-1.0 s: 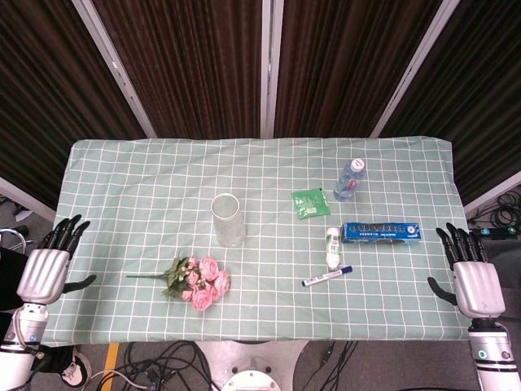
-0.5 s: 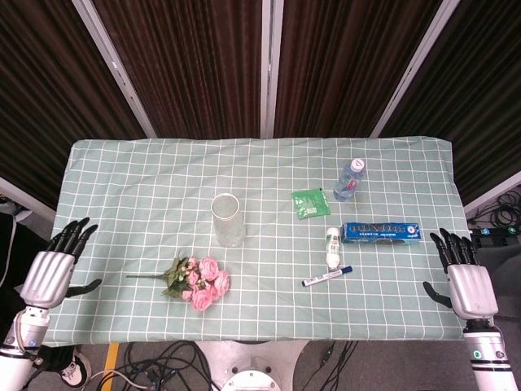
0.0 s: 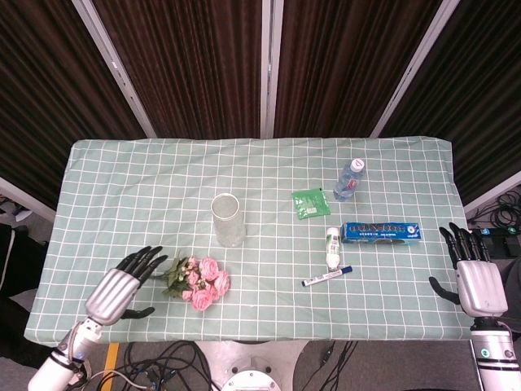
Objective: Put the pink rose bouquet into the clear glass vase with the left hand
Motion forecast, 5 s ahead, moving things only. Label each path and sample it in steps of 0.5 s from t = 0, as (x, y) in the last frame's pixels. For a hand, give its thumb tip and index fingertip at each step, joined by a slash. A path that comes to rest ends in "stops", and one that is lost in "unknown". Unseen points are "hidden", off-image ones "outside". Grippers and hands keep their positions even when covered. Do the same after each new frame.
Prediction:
pink rose bouquet: (193, 282) (193, 282) (194, 284) (195, 283) (195, 282) (195, 283) (188, 292) (180, 288) (142, 253) (110, 198) (113, 142)
left robot hand: (154, 309)/(168, 257) (186, 302)/(207, 253) (202, 305)/(227, 258) (203, 305)/(222, 256) (206, 302)/(221, 252) (209, 303)/(223, 256) (205, 301)/(211, 275) (194, 295)/(196, 271) (157, 258)/(150, 233) (128, 202)/(109, 175) (132, 147)/(101, 115)
right robot hand: (431, 278)/(440, 228) (427, 277)/(436, 228) (430, 276)/(439, 227) (433, 278)/(443, 228) (431, 277)/(441, 228) (431, 279)/(442, 230) (435, 281)/(446, 232) (437, 280)/(448, 231) (435, 282)/(447, 233) (433, 286)/(445, 237) (431, 287)/(442, 239)

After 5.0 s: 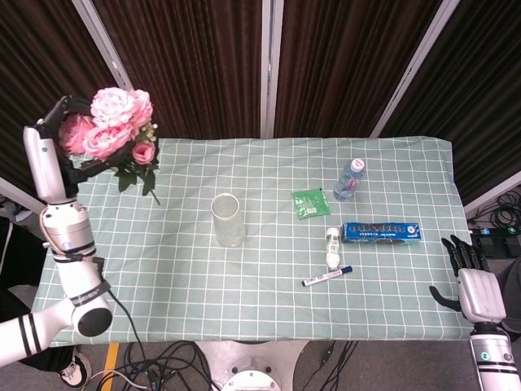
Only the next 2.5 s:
pink rose bouquet: (113, 138) (172, 136) (199, 145) (211, 163) (220, 184) (223, 193)
left robot hand: (133, 143)/(101, 111) (191, 143)/(163, 110) (216, 152)/(193, 121) (224, 173)/(205, 139) (229, 193)/(204, 145) (231, 197)/(197, 139)

